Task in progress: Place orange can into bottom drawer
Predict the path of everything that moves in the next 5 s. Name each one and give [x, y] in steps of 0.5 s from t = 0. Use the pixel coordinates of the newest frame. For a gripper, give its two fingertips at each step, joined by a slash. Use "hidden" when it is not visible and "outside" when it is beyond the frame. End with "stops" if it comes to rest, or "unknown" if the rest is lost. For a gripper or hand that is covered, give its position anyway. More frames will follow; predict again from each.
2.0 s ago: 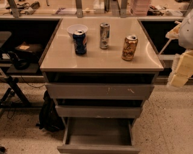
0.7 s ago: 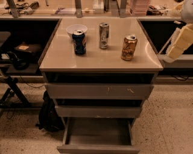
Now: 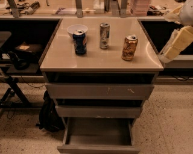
orange can: [129, 48] [129, 48] [129, 48] [129, 48] [129, 48] [129, 48] [129, 48] [129, 48] [128, 48] [126, 49] [125, 49]
robot gripper: [162, 60]/[165, 17] [153, 50]/[156, 15] [151, 47]/[153, 14] [144, 53]/[152, 24] [136, 57]/[151, 35] [133, 56]/[147, 36] [127, 60]/[136, 44] [126, 60]/[135, 44] [122, 63]/[131, 46] [120, 60]/[127, 47] [119, 57]/[124, 48]

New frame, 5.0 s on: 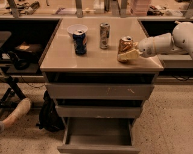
orange can: [125, 49] [127, 47] [133, 42] [141, 47] [149, 52] [153, 61] [148, 75] [143, 103] [141, 112] [141, 114] [129, 121]
robot gripper: [119, 57]/[124, 48] [121, 56]/[126, 46] [126, 52]/[132, 40] [133, 58]/[139, 45] [139, 64]/[146, 50] [141, 72]/[149, 58] [136, 85]/[145, 72] [131, 109]/[142, 98] [129, 116]/[141, 107] [130, 119]/[142, 109] [120, 125]/[132, 115]

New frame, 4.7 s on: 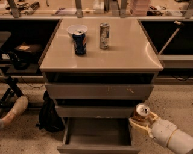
orange can: [141, 115] [124, 124] [118, 127] [116, 127] [110, 129] [103, 133] [102, 133] [104, 131] [107, 129] [109, 127] [112, 124]
robot gripper: [130, 119]/[142, 110] [115, 127]/[127, 118] [111, 129]/[122, 121] [110, 130]/[120, 122] [104, 133]/[113, 124] [98, 137]/[106, 129] [97, 137]/[105, 129] [100, 136]/[108, 127] [103, 134]/[112, 126] [105, 132]/[113, 125] [108, 128]/[116, 122]

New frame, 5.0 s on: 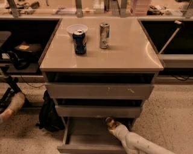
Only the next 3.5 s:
orange can: [112, 124] [112, 124] [114, 128] [116, 131] [116, 130] [114, 129] [114, 128] [115, 128]
robot gripper: [108, 128]/[116, 122] [108, 129]/[116, 122] [111, 132]/[119, 126] [113, 136]/[121, 130] [112, 135]/[120, 129] [110, 134]/[118, 128] [111, 133]/[119, 128] [111, 133]/[120, 127]

